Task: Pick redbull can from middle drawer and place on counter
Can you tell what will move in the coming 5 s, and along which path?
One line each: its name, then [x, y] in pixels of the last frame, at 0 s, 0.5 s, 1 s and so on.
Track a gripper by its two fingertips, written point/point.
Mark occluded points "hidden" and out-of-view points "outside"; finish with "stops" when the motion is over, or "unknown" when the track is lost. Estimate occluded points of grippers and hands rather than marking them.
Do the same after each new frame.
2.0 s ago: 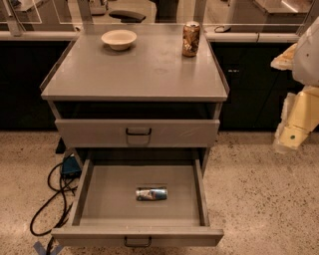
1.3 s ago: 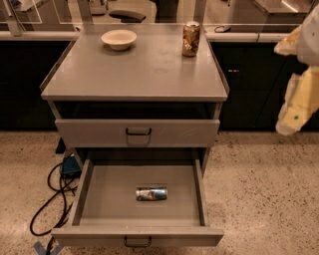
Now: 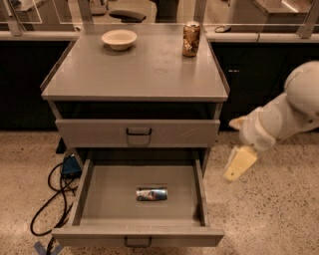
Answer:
yellow-fingered robot gripper: [227, 179]/[230, 123] [226, 189]/[228, 132] [213, 208]/[214, 149] [193, 233]/[195, 170] [180, 248]/[181, 192] [171, 253]/[170, 203] [160, 246]/[162, 189] [153, 228]/[157, 173] [153, 222]/[158, 170] [153, 215]/[159, 166] [153, 211]/[162, 161]

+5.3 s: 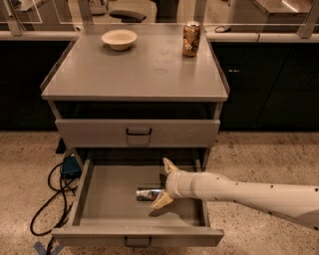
blue and silver Red Bull can: [152, 194] [152, 194] [152, 194] [152, 194] [152, 194] [152, 194] [152, 192] [155, 188] [159, 184] [163, 181] [166, 171]
yellow-fingered robot gripper: [154, 207]/[164, 158] [149, 204]/[157, 159] [145, 202]/[150, 159] [145, 203]/[151, 161] [143, 210]/[153, 169] [142, 207]/[151, 172] [142, 200]/[147, 178] [144, 195]/[149, 176] [147, 190]/[152, 173] [151, 186]/[157, 170] [153, 177]/[159, 160]

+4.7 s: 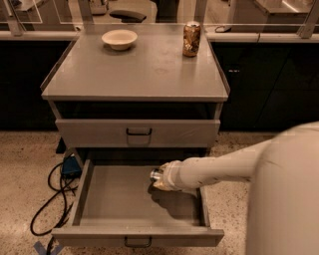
blue and silver Red Bull can: [166, 179] [166, 171] [165, 169] [167, 173] [164, 173] [163, 162] [163, 134] [167, 127] [179, 105] [192, 83] [192, 78]
yellow-fingered robot gripper: [154, 185]/[159, 169] [153, 176]/[158, 160] [151, 175]/[157, 158] [152, 182]/[157, 165] [149, 182]/[154, 165] [147, 172]/[152, 154] [146, 145]/[151, 126] [150, 138]/[155, 119] [163, 115]/[167, 96] [176, 93]/[179, 74] [177, 87]/[179, 69]

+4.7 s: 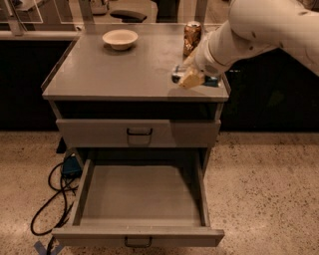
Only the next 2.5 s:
blue and silver Red Bull can: [196, 76] [190, 79] [184, 82] [174, 82] stops
yellow-fingered robot gripper: [180, 85]/[183, 67] [175, 87]/[177, 69] [170, 90]/[172, 72] [161, 90]/[164, 73] stops

